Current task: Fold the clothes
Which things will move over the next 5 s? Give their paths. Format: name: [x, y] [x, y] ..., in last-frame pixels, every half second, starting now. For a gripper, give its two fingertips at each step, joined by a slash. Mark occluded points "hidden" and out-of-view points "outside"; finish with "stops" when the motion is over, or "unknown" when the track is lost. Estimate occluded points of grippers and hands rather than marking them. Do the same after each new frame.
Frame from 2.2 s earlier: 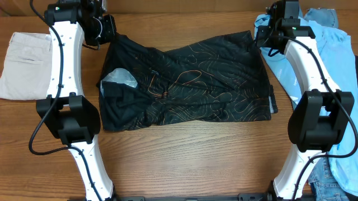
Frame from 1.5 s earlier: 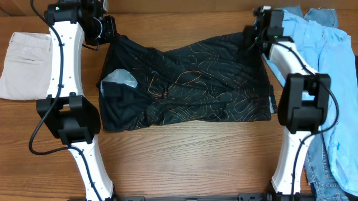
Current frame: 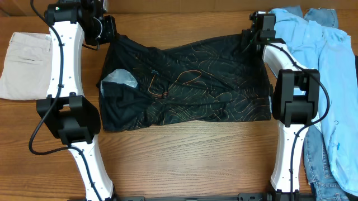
black printed jersey: [186, 85] [187, 85] [185, 92] [184, 94] [184, 97] stops
robot's left gripper: [117, 36]/[117, 36] [117, 44]/[118, 44] [118, 60]/[118, 60] [121, 84]/[121, 84] [123, 95]/[123, 95] [120, 99]/[120, 99] [117, 102]/[121, 100] [118, 76]/[132, 72] [126, 69]/[140, 67] [129, 73]/[136, 72] [146, 68]/[146, 68]
robot's right gripper: [248, 37]/[248, 37] [266, 26]/[266, 26] [276, 60]/[276, 60] [276, 80]/[277, 80] [276, 86]/[276, 86] [275, 92]/[275, 92] [272, 93]/[277, 93] [270, 90]/[276, 91] stops

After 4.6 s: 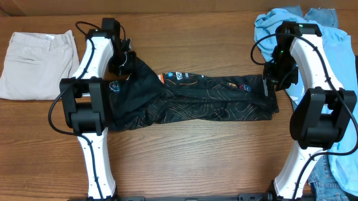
black printed jersey: [183, 98] [184, 99] [184, 100] [185, 100] [185, 100] [185, 100] [185, 100] [185, 100] [184, 100] [183, 101] [177, 101]
robot's left gripper: [133, 71]/[135, 71] [150, 69]/[150, 69] [173, 82]/[173, 82] [186, 93]/[191, 95] [173, 89]/[179, 91] [107, 63]/[119, 62] [92, 63]/[105, 61] [92, 63]/[105, 61] [91, 63]/[106, 61] [90, 63]/[106, 61] [86, 64]/[104, 61]
robot's right gripper: [269, 89]/[276, 90] [269, 89]/[276, 90] [269, 89]/[276, 90] [270, 91]/[276, 92] [274, 91]/[283, 94] [284, 89]/[297, 97] [266, 96]/[285, 107] [261, 95]/[280, 106] [256, 96]/[263, 99] [262, 102]/[262, 102] [255, 86]/[255, 86]

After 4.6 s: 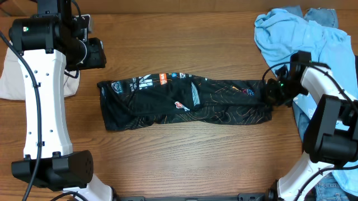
black printed jersey: [183, 102] [175, 101] [167, 101] [160, 101] stops
robot's left gripper: [89, 63]/[106, 61] [86, 64]/[104, 61] [85, 65]/[104, 62] [85, 65]/[105, 63] [85, 65]/[105, 63] [85, 65]/[105, 63] [85, 65]/[105, 62] [84, 65]/[106, 62] [84, 65]/[106, 62] [81, 71]/[109, 66] [91, 103]/[115, 96]
robot's right gripper: [263, 100]/[263, 100] [247, 87]/[247, 87] [199, 88]/[199, 88] [182, 98]/[185, 97] [171, 97]/[178, 96] [166, 99]/[174, 96] [193, 91]/[202, 90] [177, 102]/[186, 100] [158, 113]/[165, 110] [207, 82]/[225, 80] [236, 79]/[256, 81]

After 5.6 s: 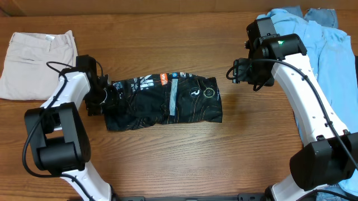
black printed jersey: [161, 101] [162, 101] [150, 103] [129, 103] [125, 102] [139, 100] stops
robot's left gripper: [105, 112]/[127, 105] [113, 110]/[115, 109] [98, 109]/[98, 108] [68, 94]/[68, 94] [89, 86]/[90, 86] [138, 79]/[140, 78] [143, 81]/[145, 81] [131, 80]/[134, 80] [106, 85]/[111, 83] stops
robot's right gripper: [235, 79]/[256, 81] [235, 79]/[256, 81] [235, 79]/[255, 81] [235, 79]/[256, 81] [236, 80]/[256, 81] [235, 80]/[254, 82] [235, 80]/[254, 82] [208, 82]/[227, 81] [158, 111]/[172, 107] [146, 113]/[159, 111] [151, 111]/[151, 111]

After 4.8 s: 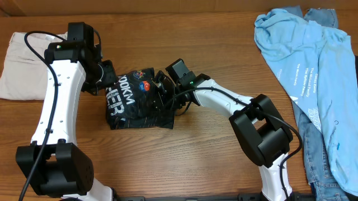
black printed jersey: [139, 100] [144, 102] [148, 104] [153, 108] [156, 109] [157, 109] [157, 109] [160, 110] [165, 111] [169, 112] [169, 112]
robot's left gripper: [106, 85]/[112, 83] [105, 86]/[112, 83] [105, 86]/[112, 83] [105, 86]/[112, 83] [104, 88]/[113, 85] [105, 80]/[116, 77] [128, 75]/[137, 75] [132, 103]/[139, 103] [129, 125]/[134, 124] [120, 91]/[141, 90] [141, 73]/[159, 74]
robot's right gripper: [149, 111]/[153, 111] [151, 113]/[151, 113] [168, 114]/[168, 114] [182, 124]/[182, 124] [194, 116]/[201, 116] [185, 111]/[189, 110] [179, 116]/[181, 116] [185, 118]/[187, 118] [198, 103]/[200, 103] [208, 96]/[210, 95] [195, 101]/[201, 100]

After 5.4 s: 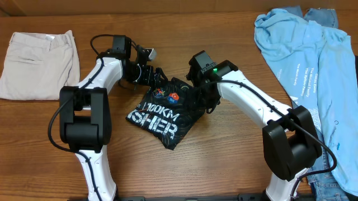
black printed jersey: [169, 112] [169, 112] [169, 113] [144, 88] [80, 72] [58, 63] [50, 64] [44, 65] [41, 66] stops
robot's left gripper: [152, 79]/[167, 80] [161, 89]/[173, 90] [173, 91]/[173, 91] [137, 68]/[138, 68] [74, 48]/[76, 48] [42, 45]/[43, 44] [31, 48]/[31, 48] [12, 51]/[12, 51] outside/[21, 50] outside/[25, 50] [60, 25]/[90, 25]
robot's right gripper: [189, 109]/[197, 107] [192, 106]/[200, 105] [194, 106]/[201, 105] [210, 103]/[216, 102] [215, 104]/[222, 103] [216, 105]/[222, 105] [216, 105]/[223, 105] [216, 106]/[223, 106] [216, 106]/[223, 106] [216, 106]/[223, 106] [203, 94]/[225, 93]

